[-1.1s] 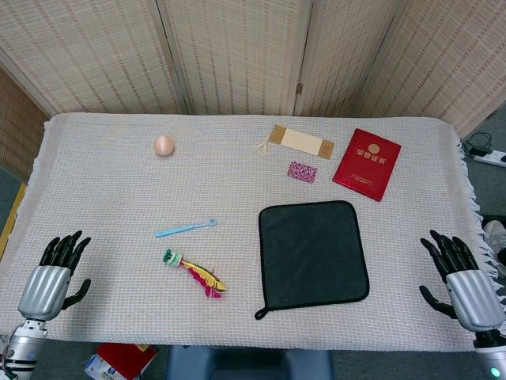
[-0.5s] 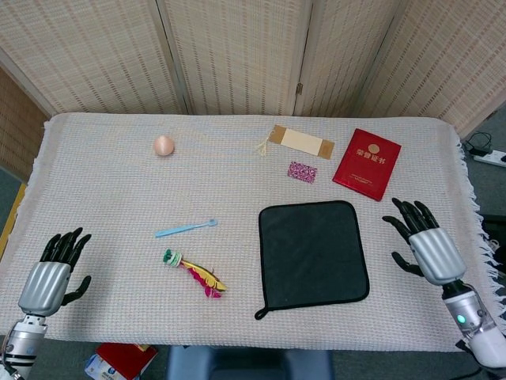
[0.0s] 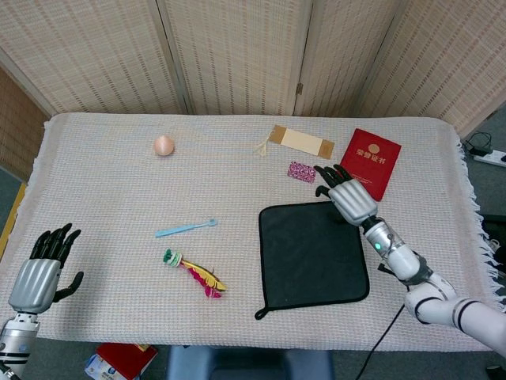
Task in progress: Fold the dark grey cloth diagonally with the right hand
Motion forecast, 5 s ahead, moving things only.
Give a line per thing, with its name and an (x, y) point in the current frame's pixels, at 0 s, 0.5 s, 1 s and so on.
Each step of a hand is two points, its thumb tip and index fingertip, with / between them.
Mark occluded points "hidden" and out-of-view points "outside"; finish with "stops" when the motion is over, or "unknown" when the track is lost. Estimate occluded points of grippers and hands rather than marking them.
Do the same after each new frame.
dark grey cloth with yellow underside: (312, 255) (312, 255) (312, 255) (312, 255) (312, 255) (313, 255) (315, 257) (320, 263) (325, 267) stops
left robot hand: (81, 272)/(80, 230) (75, 270)/(72, 227) (72, 268)/(69, 225) (71, 267)/(68, 225) (70, 266)/(67, 224) (71, 265)/(68, 224) (74, 266)/(71, 225) (78, 268)/(76, 227) (80, 269)/(79, 228) stops
right robot hand: (317, 196)/(315, 167) (277, 200)/(270, 171) (262, 206)/(253, 178) (259, 207)/(250, 178) (263, 211)/(251, 180) (269, 211)/(256, 179) (287, 222)/(273, 190) (321, 252)/(306, 220) (338, 276)/(322, 244) (353, 285)/(336, 253) (358, 286)/(345, 254)

